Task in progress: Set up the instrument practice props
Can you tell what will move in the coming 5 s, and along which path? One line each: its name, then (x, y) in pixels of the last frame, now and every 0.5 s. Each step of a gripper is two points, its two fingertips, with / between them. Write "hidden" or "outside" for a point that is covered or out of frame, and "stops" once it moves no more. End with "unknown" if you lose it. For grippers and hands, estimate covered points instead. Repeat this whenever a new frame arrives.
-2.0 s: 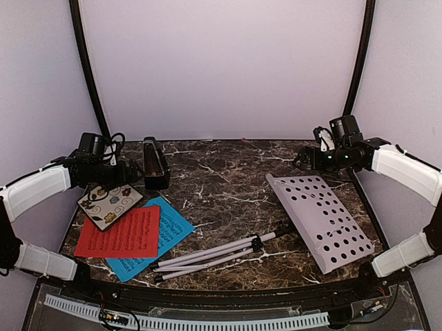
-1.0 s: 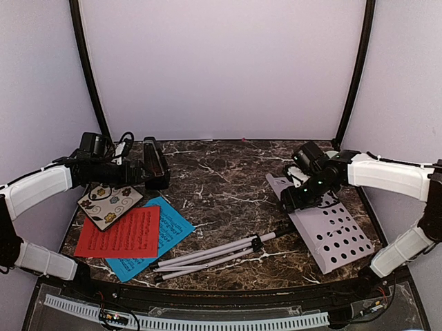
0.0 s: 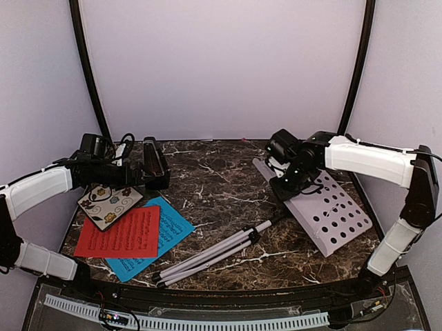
white perforated music stand: (276, 218) (276, 171) (276, 126) (271, 112) (266, 103) (264, 103) (260, 109) (253, 112) (243, 112) stops
robot's left gripper: (137, 182)/(154, 177) (153, 177)/(165, 178) (180, 180)/(185, 185) (194, 178)/(201, 187) (209, 163)/(219, 174) (212, 163)/(222, 174) (220, 164)/(231, 180) (224, 164)/(233, 188) (227, 174)/(233, 195) (225, 179)/(230, 197) (224, 179)/(230, 195)
robot's right gripper: (281, 195)/(281, 195) (276, 148)/(276, 148) (261, 115)/(261, 115) (252, 90)/(252, 90) (243, 90)/(243, 90) (241, 89)/(241, 89) (236, 93)/(236, 93) (233, 97)/(233, 97) (220, 103)/(220, 103) stops

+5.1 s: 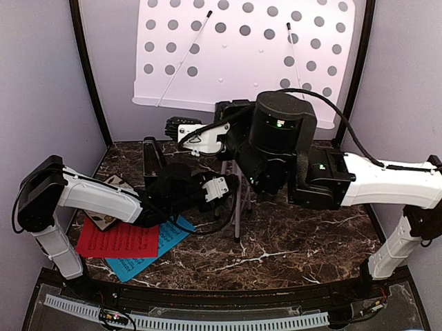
white perforated music stand: (242, 112) (246, 113) (252, 114) (258, 114) (257, 114) (253, 114) (250, 114) (249, 114) stops
robot's left gripper: (224, 177)/(230, 194) (226, 171)/(231, 182) (226, 173)/(230, 179) (227, 172)/(230, 177) (227, 171)/(230, 175) (223, 170)/(226, 174) (222, 170)/(225, 174) (222, 170)/(225, 174) (222, 170)/(225, 174) (221, 169)/(224, 173) (219, 167)/(221, 170)
robot's right gripper: (217, 105)/(218, 104) (216, 106)/(217, 104) (215, 107)/(216, 97) (203, 112)/(216, 71) (188, 118)/(205, 70) (163, 194)/(175, 143) (240, 223)/(254, 197) (262, 186)/(275, 173) (245, 187)/(253, 177) (241, 180)/(245, 174) (247, 175)/(249, 172)

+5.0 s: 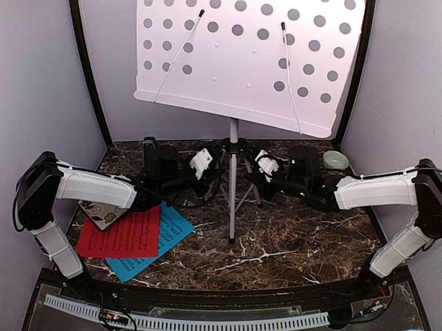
white perforated music stand: (247, 112) (253, 110) (250, 108) (248, 107) (252, 105) stops
robot's left gripper: (219, 166)/(221, 170) (221, 157)/(223, 161) (217, 153)/(219, 157) (216, 151)/(219, 155) (208, 153)/(213, 162) (202, 162)/(211, 175) (201, 163)/(212, 176) (199, 160)/(208, 172) (206, 161)/(212, 172) (212, 157)/(216, 164) (216, 158)/(219, 164)
robot's right gripper: (247, 174)/(249, 171) (258, 165)/(260, 162) (259, 160)/(260, 157) (259, 158)/(261, 155) (261, 155)/(263, 150) (260, 140)/(272, 127) (252, 173)/(265, 167) (244, 196)/(255, 195) (238, 201)/(246, 201) (235, 198)/(240, 198) (236, 200)/(238, 200)

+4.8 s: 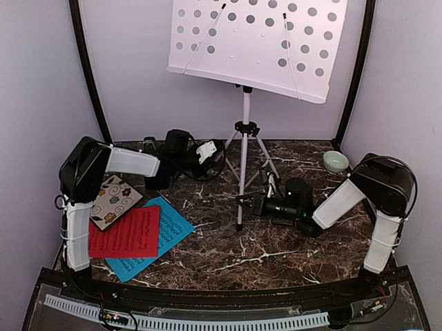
white perforated music stand: (254, 103) (255, 106) (256, 108) (254, 112) (252, 115) stops
red music sheet: (119, 232) (119, 232) (119, 232) (119, 232) (119, 232) (119, 232) (119, 232) (119, 232) (120, 232) (126, 233) (146, 237)
blue music sheet: (143, 237) (143, 237) (143, 237) (143, 237) (143, 237) (143, 237) (143, 237) (143, 237) (143, 237) (151, 237) (172, 242)
robot's left gripper: (215, 158)/(218, 165) (217, 160)/(219, 163) (215, 164)/(216, 167) (210, 169)/(211, 172) (205, 172)/(206, 176) (198, 171)/(204, 183) (177, 158)/(195, 173) (146, 185)/(166, 192) (136, 225)/(158, 227) (156, 233)/(175, 234) (176, 224)/(196, 225)
robot's right gripper: (236, 199)/(239, 199) (238, 203)/(241, 203) (248, 209)/(250, 209) (251, 219)/(253, 219) (249, 222)/(251, 222) (244, 223)/(249, 223) (254, 208)/(269, 207) (279, 188)/(300, 185) (270, 199)/(290, 192) (276, 189)/(295, 184) (274, 192)/(291, 186)

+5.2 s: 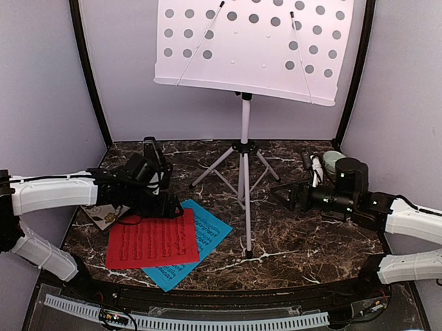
red music sheet: (153, 239) (157, 238) (177, 233) (187, 232) (187, 232) (187, 232) (187, 232) (184, 230) (169, 212) (156, 199) (160, 224)
blue music sheet: (180, 243) (184, 242) (204, 238) (213, 238) (213, 238) (213, 238) (213, 238) (211, 238) (201, 229) (193, 221) (193, 221)
robot's left gripper: (163, 213)/(182, 213) (137, 238)/(155, 232) (172, 229)/(188, 224) (151, 220)/(167, 211) (130, 242)/(145, 229) (139, 248)/(149, 237) (143, 243)/(150, 235) (145, 239)/(146, 238) (140, 178)/(140, 178) (140, 183)/(140, 183) (147, 203)/(147, 203)
robot's right gripper: (271, 191)/(287, 186) (244, 206)/(259, 198) (239, 212)/(248, 207) (219, 220)/(220, 218) (203, 231)/(203, 231) (206, 237)/(206, 237) (201, 238)/(201, 238) (200, 240)/(201, 238) (188, 201)/(206, 186) (209, 188)/(224, 164) (221, 204)/(227, 173)

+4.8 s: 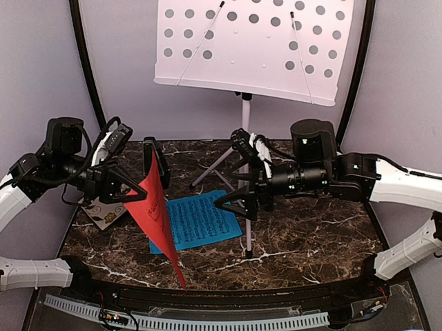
red music sheet: (154, 214) (171, 240) (181, 242) (192, 245) (211, 225) (229, 206) (235, 204) (234, 202) (234, 186) (231, 172) (258, 133)
robot's left gripper: (145, 194)/(145, 195) (154, 223)/(154, 224) (156, 231)/(155, 232) (171, 240)/(170, 240) (171, 227)/(170, 228) (175, 189)/(171, 218) (180, 180)/(179, 209) (180, 179)/(178, 207) (191, 181)/(191, 189) (189, 170)/(189, 170) (194, 162)/(196, 171)
robot's right gripper: (216, 203)/(225, 175) (228, 215)/(227, 179) (231, 213)/(228, 180) (228, 213)/(216, 186) (228, 213)/(224, 207) (255, 188)/(255, 188) (258, 190)/(258, 190) (260, 182)/(260, 182) (262, 162)/(262, 162) (261, 166)/(262, 154) (264, 149)/(264, 149)

